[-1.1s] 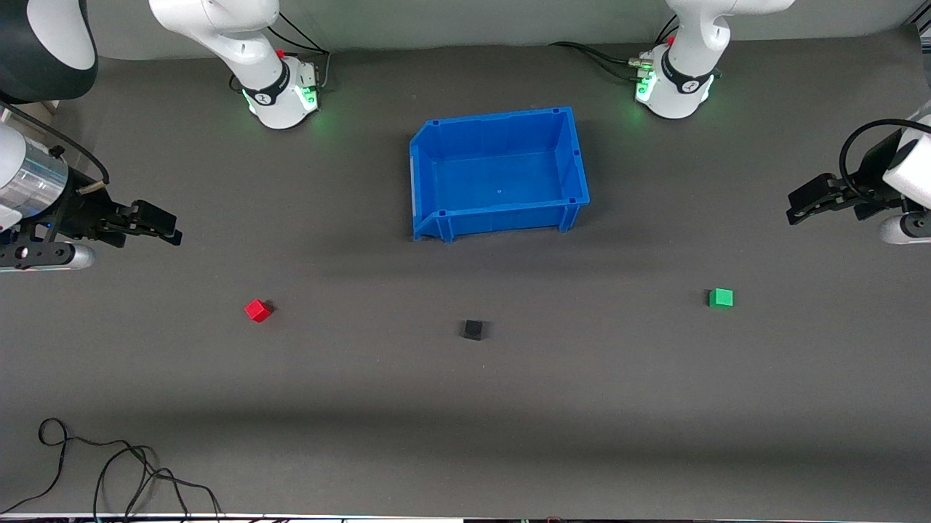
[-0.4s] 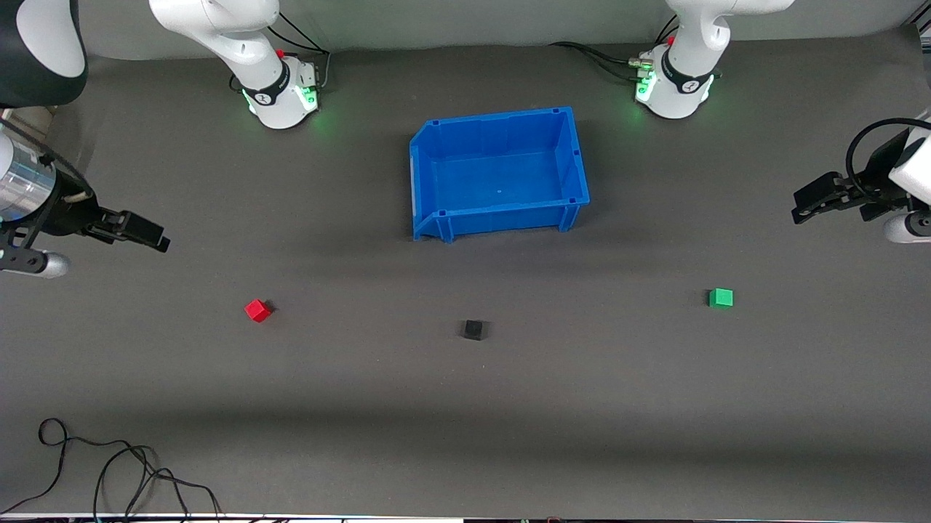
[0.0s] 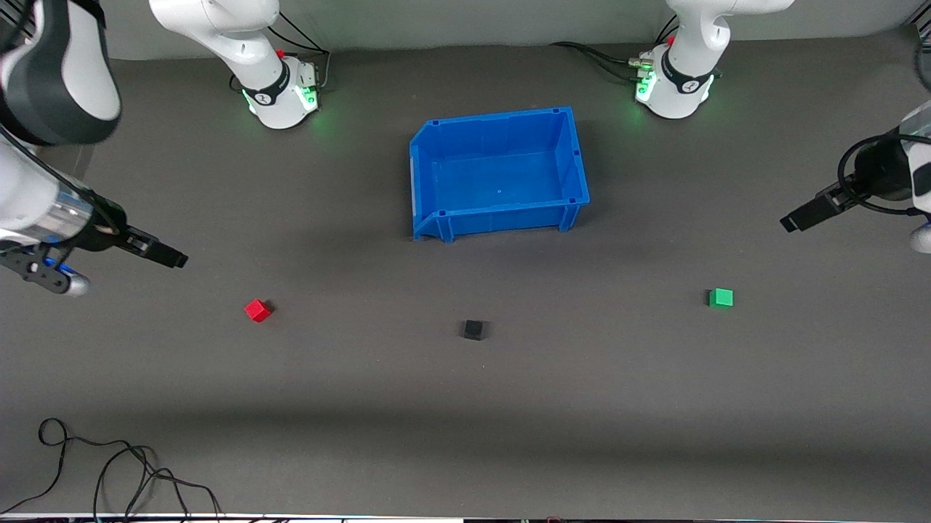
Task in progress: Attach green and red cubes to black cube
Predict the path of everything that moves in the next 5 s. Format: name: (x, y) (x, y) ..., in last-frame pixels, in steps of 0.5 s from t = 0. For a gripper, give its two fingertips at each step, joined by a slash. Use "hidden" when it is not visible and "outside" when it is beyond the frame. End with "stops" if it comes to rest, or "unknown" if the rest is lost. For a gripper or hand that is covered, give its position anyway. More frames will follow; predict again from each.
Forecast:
green cube: (722, 298) (722, 298) (722, 298) (722, 298) (722, 298) (722, 298) (722, 299) (722, 302) (730, 315) (669, 334) (575, 341)
robot's left gripper: (787, 225)/(831, 197) (807, 253)/(807, 199) (839, 266)/(822, 211) (790, 282)/(782, 234) (763, 292)/(759, 252) (737, 309)/(733, 272) (731, 319)/(726, 282) (724, 312)/(721, 294) (732, 323)/(729, 307) (671, 345)/(669, 328) (575, 351)/(572, 335)
robot's right gripper: (145, 242)/(184, 262) (179, 250)/(206, 280) (207, 265)/(219, 303) (232, 272)/(239, 307) (242, 280)/(248, 315) (246, 281)/(255, 315) (241, 285)/(253, 318) (247, 292)/(259, 325) (250, 297)/(264, 326) (254, 302)/(263, 318) (263, 311)/(269, 325)

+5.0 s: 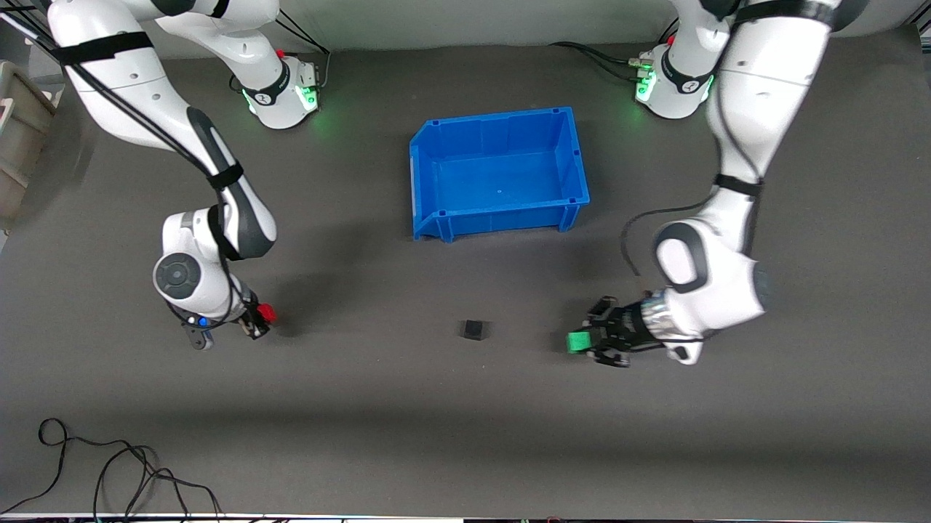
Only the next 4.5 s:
red cube: (265, 314) (346, 323) (418, 336) (451, 335) (457, 332) stops
green cube: (579, 341) (526, 330) (498, 330) (490, 330) stops
robot's left gripper: (581, 352)/(578, 335) (524, 338)/(523, 323) (499, 342)/(499, 327) (487, 339)/(487, 324) (489, 342)/(489, 326) (512, 366)/(510, 327) (602, 364)/(608, 322) (713, 324)/(736, 287) (785, 274)/(831, 253) (805, 240)/(863, 234)
robot's right gripper: (259, 310)/(266, 324) (345, 317)/(346, 333) (417, 331)/(415, 347) (452, 328)/(449, 344) (457, 327)/(454, 343) (460, 318)/(454, 349) (393, 312)/(393, 353) (301, 272)/(327, 306) (226, 247)/(268, 268) (135, 221)/(179, 234)

